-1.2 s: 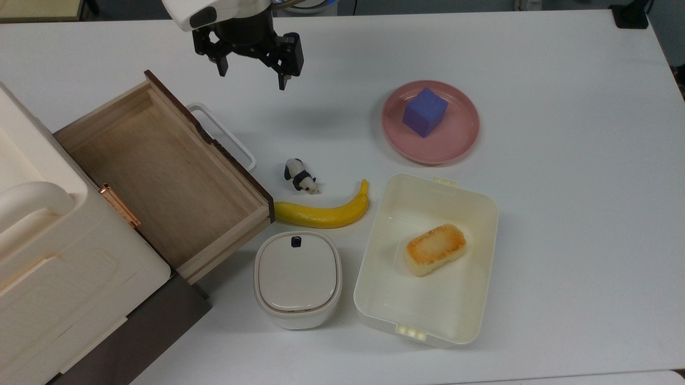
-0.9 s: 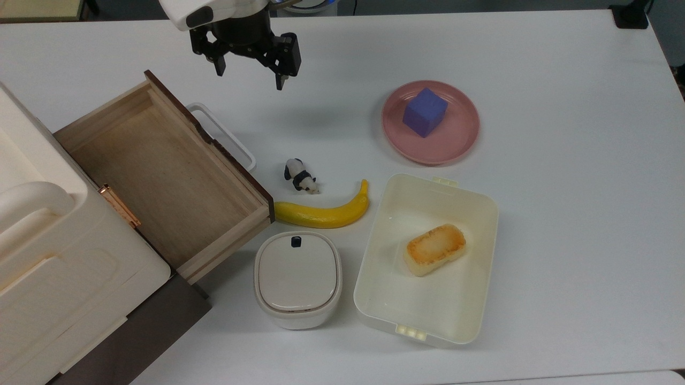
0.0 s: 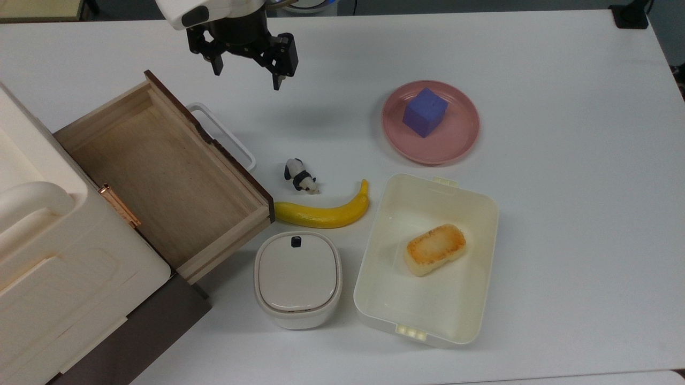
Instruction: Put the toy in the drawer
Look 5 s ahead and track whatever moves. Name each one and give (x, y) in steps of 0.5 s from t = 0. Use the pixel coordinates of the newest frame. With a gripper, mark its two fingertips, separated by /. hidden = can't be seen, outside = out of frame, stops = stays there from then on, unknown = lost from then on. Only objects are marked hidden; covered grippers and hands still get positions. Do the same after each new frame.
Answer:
black and white toy panda: (301, 176) (301, 176) (301, 176) (301, 176) (301, 176) (301, 176) (301, 176) (301, 176) (301, 176) (302, 176) (279, 140)
gripper: (221, 72)/(275, 85) (222, 72)/(275, 85) (225, 75)/(279, 87) (226, 76)/(280, 88) (230, 80)/(284, 89) (248, 101)/(299, 94) (261, 130)/(305, 120) (276, 157)/(313, 146) (290, 173)/(315, 167) (290, 173)/(306, 169) (270, 125)/(287, 119)

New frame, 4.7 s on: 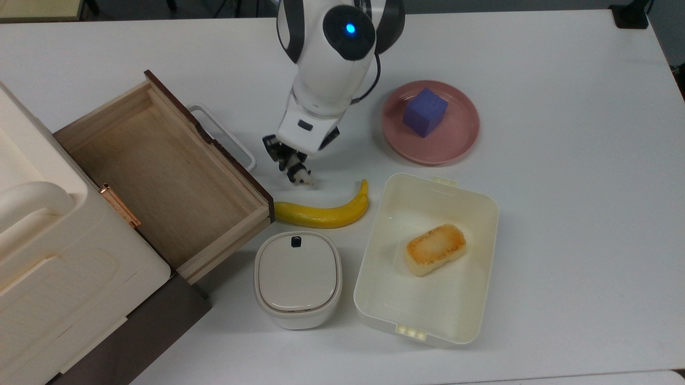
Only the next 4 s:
black and white toy panda: (296, 169) (262, 113) (230, 107) (191, 140) (167, 175) (130, 173) (124, 157) (123, 153) (122, 152)
gripper: (284, 165)/(300, 161) (247, 97)/(265, 90) (216, 105)/(238, 101) (178, 127)/(202, 128) (153, 163)/(178, 167) (149, 174)/(189, 178) (148, 135)/(209, 145) (192, 97)/(249, 111) (196, 75)/(253, 88)

